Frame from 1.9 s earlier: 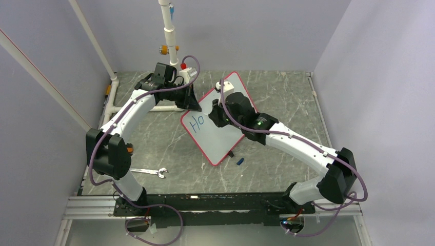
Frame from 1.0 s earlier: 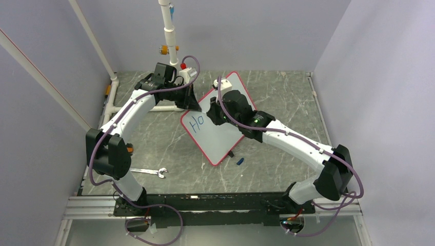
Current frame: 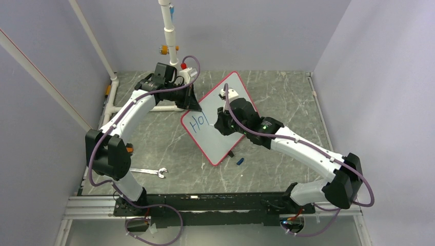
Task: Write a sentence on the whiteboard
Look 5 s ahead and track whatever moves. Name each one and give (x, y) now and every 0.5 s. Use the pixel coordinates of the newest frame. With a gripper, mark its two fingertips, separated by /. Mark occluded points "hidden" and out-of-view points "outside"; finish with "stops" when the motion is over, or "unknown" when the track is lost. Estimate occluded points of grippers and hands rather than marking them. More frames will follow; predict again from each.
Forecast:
white marker pen: (214, 126) (210, 120) (208, 115) (209, 114) (210, 113) (210, 116) (211, 118) (214, 114) (216, 111) (215, 111) (214, 114)
robot's right gripper: (216, 125)/(218, 124) (211, 116)/(212, 116) (209, 114)/(210, 113) (210, 113)/(211, 112) (211, 112)/(213, 111) (213, 116)/(214, 115) (211, 118)/(212, 117) (217, 110)/(219, 110) (218, 111)/(220, 110) (216, 110)/(218, 109) (215, 113)/(217, 113)

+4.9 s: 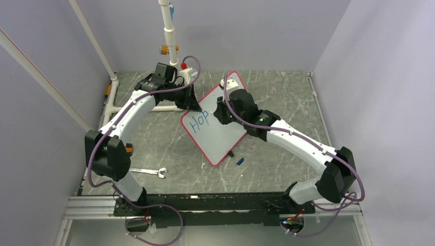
white marker pen: (213, 114) (216, 113) (216, 111) (215, 110) (215, 113) (218, 114) (225, 105) (241, 116) (248, 124) (241, 121) (232, 103)
robot's right gripper: (215, 113)/(217, 112) (218, 112)/(219, 111) (217, 109)/(218, 108) (215, 109)/(217, 108) (216, 115)/(217, 115) (219, 116)/(220, 115) (225, 103)/(226, 102) (247, 115)/(249, 114) (251, 125)/(253, 124) (243, 122)/(245, 121) (232, 101)/(234, 101)

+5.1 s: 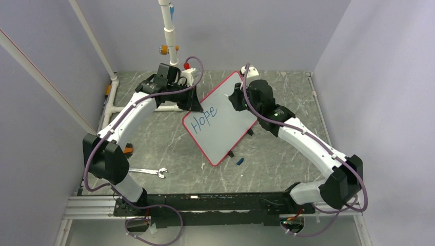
white marker pen: (230, 97) (224, 96) (225, 101) (226, 107) (228, 111) (227, 102) (230, 101) (229, 102) (229, 103) (230, 104) (227, 97)
robot's right gripper: (230, 97)/(232, 97) (225, 96)/(227, 95) (225, 98)/(226, 98) (228, 108)/(229, 108) (230, 111)/(231, 111) (229, 102)/(230, 101) (231, 101)/(233, 101) (230, 101)/(232, 101) (231, 104)/(232, 104) (231, 104)/(233, 104) (228, 96)/(229, 96)

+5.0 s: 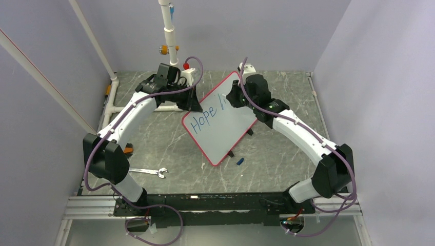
white marker pen: (227, 97) (228, 97) (233, 99) (237, 102) (240, 101) (240, 101) (238, 99) (237, 99) (236, 99) stops
robot's right gripper: (228, 97)/(229, 96) (229, 97)/(230, 97) (235, 99)/(236, 99) (240, 102)/(242, 101) (242, 101)/(243, 101) (241, 101)/(243, 101) (239, 99)/(241, 99) (239, 99)/(240, 98) (236, 99)/(238, 98) stops

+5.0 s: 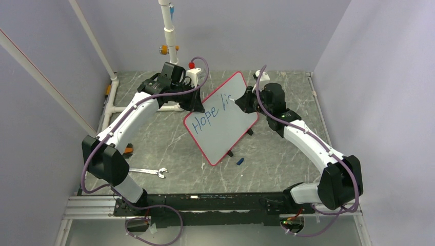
white marker pen: (235, 101) (236, 100) (236, 98) (237, 105) (237, 107) (234, 103) (239, 95) (236, 92) (237, 96) (238, 99) (237, 95)
robot's right gripper: (236, 101)/(237, 101) (237, 100)/(238, 100) (236, 97)/(238, 97) (238, 106)/(239, 106) (238, 108)/(239, 108) (236, 103)/(237, 103) (240, 94)/(241, 94) (238, 91)/(239, 91) (238, 95)/(239, 95) (239, 101)/(241, 101) (238, 95)/(240, 95)

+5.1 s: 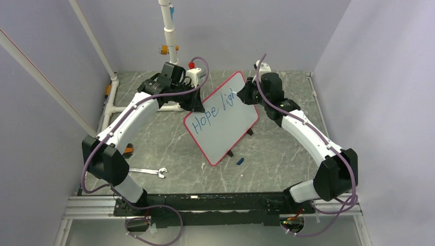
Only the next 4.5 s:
white marker pen: (237, 94) (238, 95) (240, 99) (241, 103) (243, 102) (242, 97) (240, 94) (239, 92) (240, 89) (240, 86)
robot's right gripper: (238, 94)/(240, 94) (239, 94)/(240, 94) (240, 100)/(242, 100) (241, 104)/(243, 104) (246, 101)/(248, 101) (243, 97)/(244, 97) (240, 93)/(242, 93) (242, 92)/(243, 92) (242, 90)/(244, 89) (243, 86)/(244, 86)

